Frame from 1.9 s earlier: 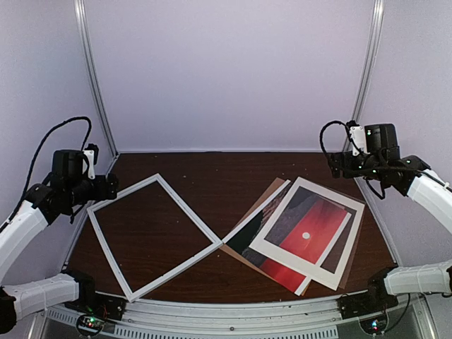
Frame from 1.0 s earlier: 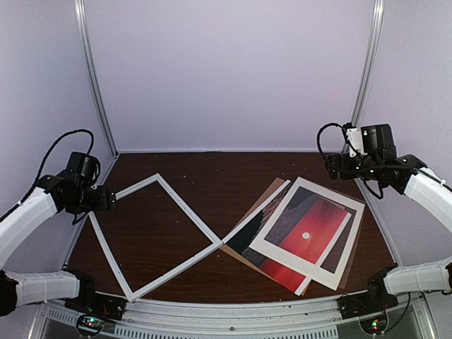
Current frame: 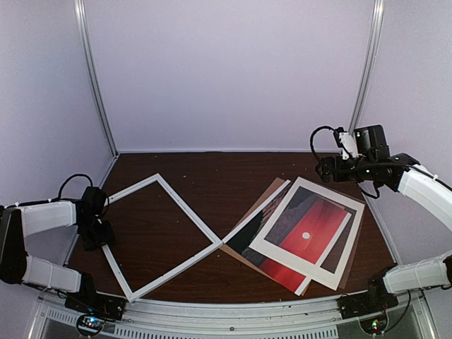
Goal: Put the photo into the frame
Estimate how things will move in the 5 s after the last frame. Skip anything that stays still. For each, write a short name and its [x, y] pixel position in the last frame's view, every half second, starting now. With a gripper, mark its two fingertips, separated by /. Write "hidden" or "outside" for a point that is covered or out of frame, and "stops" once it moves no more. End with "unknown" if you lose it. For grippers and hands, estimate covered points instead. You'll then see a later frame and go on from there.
white picture frame: [148, 227] [153, 221] [160, 221] [167, 222] [172, 222] stops
white mat border: [312, 227] [312, 227] [312, 227] [312, 227] [312, 227] [312, 227] [311, 227] [306, 224] [301, 223] [296, 221] [296, 222]
clear plastic sheet: [315, 227] [315, 227] [315, 227] [315, 227] [315, 227] [315, 227] [313, 226] [307, 222] [302, 220] [298, 218] [298, 219]
robot's left gripper: [99, 246]/[110, 241] [104, 233]/[109, 232] [116, 210]/[121, 210] [125, 209]/[129, 209] [119, 207]/[135, 209] [140, 188]/[161, 191] [190, 197]/[208, 201] [233, 211]/[250, 214] [244, 219]/[260, 217] [249, 221]/[264, 219] [252, 221]/[267, 218]
robot's right gripper: [317, 169]/[341, 167] [316, 169]/[341, 168] [316, 173]/[341, 171] [317, 177]/[342, 175] [336, 194]/[361, 198] [352, 219]/[371, 234] [345, 219]/[361, 234] [338, 209]/[350, 222] [327, 204]/[338, 214] [328, 210]/[340, 220] [328, 215]/[338, 224]

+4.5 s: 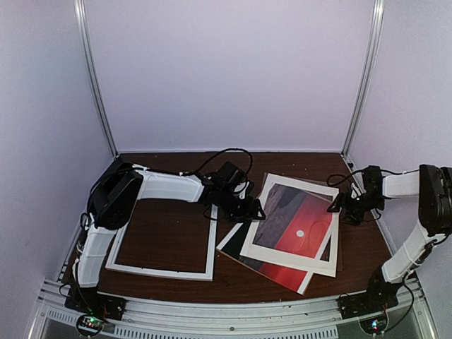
robot's right gripper: [328, 211]/[340, 221] [328, 216]/[338, 224] [329, 216]/[339, 225] [331, 216]/[339, 223] [333, 213]/[342, 221] [333, 217]/[345, 226] [330, 228]/[342, 237] [328, 232]/[339, 240] [329, 228]/[339, 235] [328, 227]/[339, 235] [326, 224]/[339, 232]

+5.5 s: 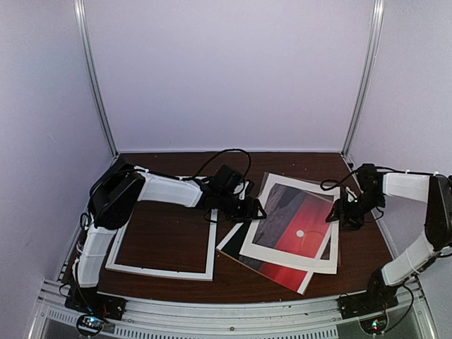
robot's left gripper: [252, 220]/[266, 218] [250, 222]/[262, 219] [248, 222]/[260, 219] [239, 217]/[254, 215] [244, 225]/[258, 223] [237, 229]/[253, 228] [242, 236]/[258, 236] [248, 238]/[263, 237] stops
robot's right gripper: [326, 221]/[338, 228] [323, 221]/[335, 228] [323, 222]/[337, 229] [327, 227]/[340, 234] [329, 236]/[342, 243] [327, 236]/[340, 243] [331, 238]/[346, 245] [328, 238]/[341, 246] [326, 236]/[337, 243] [326, 231]/[335, 237] [328, 228]/[336, 232]

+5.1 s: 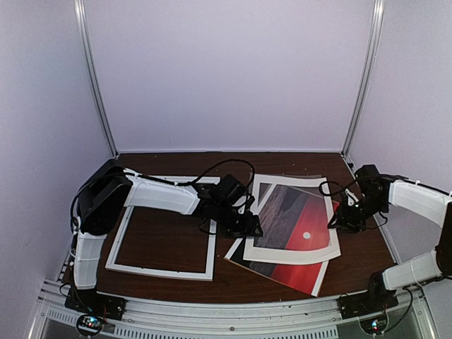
clear plastic sheet: [290, 214] [289, 213] [288, 213] [288, 213] [288, 213] [289, 213] [289, 212] [286, 211] [284, 209] stops
robot's right gripper: [328, 227]/[336, 230] [327, 226]/[335, 229] [325, 223]/[335, 227] [324, 222]/[335, 225] [324, 225]/[336, 227] [321, 226]/[335, 226] [321, 228]/[333, 228] [325, 228]/[334, 231] [321, 224]/[328, 229] [323, 221]/[330, 227] [323, 217]/[328, 223]

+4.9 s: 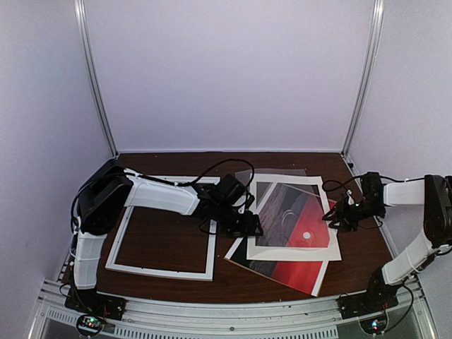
white picture frame: [171, 222] [171, 222] [171, 222] [171, 222] [171, 222] [171, 222] [171, 222] [171, 222] [178, 224] [188, 226] [200, 231]
clear plastic sheet: [280, 208] [282, 208] [282, 207] [282, 206] [282, 205] [293, 195] [295, 186] [292, 183] [293, 180] [295, 176] [298, 172]
red sunset photo: [291, 232] [291, 232] [291, 232] [291, 232] [291, 232] [291, 232] [291, 232] [291, 232] [294, 232] [298, 232] [303, 232]
brown backing board: [291, 232] [291, 232] [291, 232] [291, 232] [291, 232] [291, 232] [291, 232] [291, 232] [294, 232] [297, 232] [303, 232]
robot's left gripper: [247, 235]/[262, 234] [246, 234]/[261, 234] [246, 234]/[261, 233] [246, 234]/[261, 233] [246, 234]/[261, 233] [230, 219]/[248, 218] [143, 192]/[163, 189] [117, 206]/[137, 206] [120, 217]/[138, 216] [131, 222]/[148, 220] [151, 228]/[168, 227]
robot's right gripper: [323, 218]/[328, 225] [324, 215]/[328, 221] [325, 219]/[328, 223] [322, 213]/[325, 217] [322, 213]/[323, 214] [328, 196]/[328, 196] [326, 171]/[326, 171] [319, 175]/[319, 175] [320, 172]/[320, 172] [322, 164]/[322, 164] [322, 158]/[322, 158]

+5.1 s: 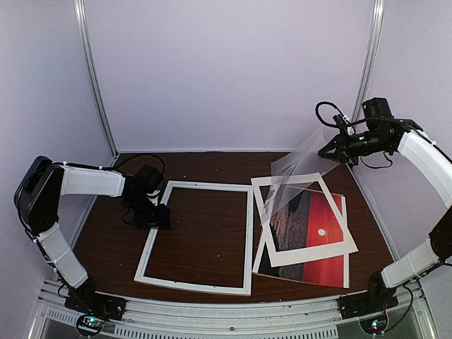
clear plastic sheet: [298, 172] [277, 157] [273, 197] [260, 217] [256, 218] [253, 217] [251, 216] stops
robot's left gripper: [152, 228]/[170, 227] [154, 199]/[173, 195] [162, 201]/[180, 197] [188, 213]/[206, 210] [205, 223]/[222, 219] [211, 222]/[228, 218] [212, 222]/[228, 219] [213, 222]/[228, 218] [214, 222]/[223, 217] [217, 214]/[221, 210] [219, 212]/[220, 211]
robot's right gripper: [319, 154]/[319, 154] [296, 131]/[296, 131] [304, 190]/[304, 190] [305, 226]/[305, 226] [298, 230]/[298, 230] [291, 230]/[298, 234] [284, 226]/[291, 230] [287, 230]/[288, 231] stops

